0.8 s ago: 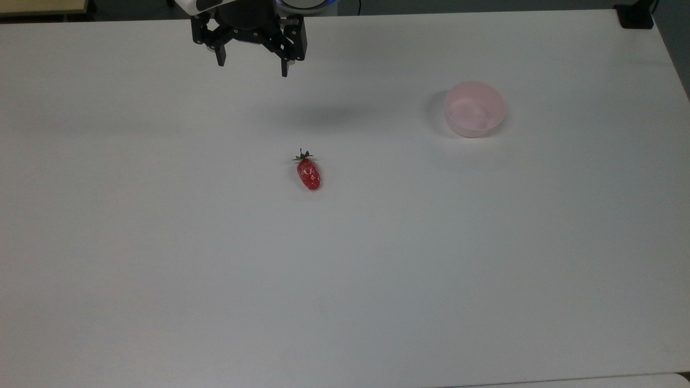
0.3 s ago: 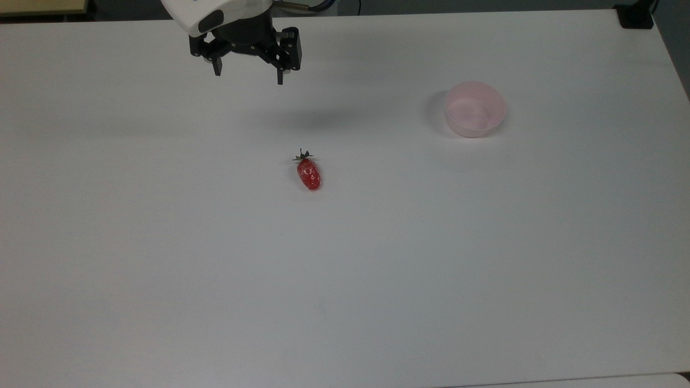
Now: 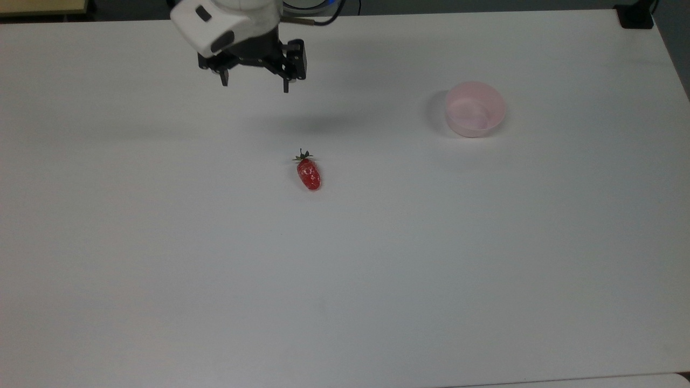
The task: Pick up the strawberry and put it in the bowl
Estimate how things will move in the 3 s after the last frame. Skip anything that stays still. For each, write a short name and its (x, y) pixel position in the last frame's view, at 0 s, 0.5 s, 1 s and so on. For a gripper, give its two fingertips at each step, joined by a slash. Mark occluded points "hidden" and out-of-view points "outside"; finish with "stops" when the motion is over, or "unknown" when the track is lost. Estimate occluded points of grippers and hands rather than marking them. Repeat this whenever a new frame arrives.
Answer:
red strawberry: (308, 172) (308, 172) (313, 173) (319, 170) (413, 139) (469, 118) (470, 115)
gripper: (233, 82)/(287, 88) (277, 161)/(323, 160) (304, 177)/(337, 173) (310, 177)/(329, 174) (410, 147)/(431, 143) (485, 116)/(508, 110) (447, 108)/(492, 102)

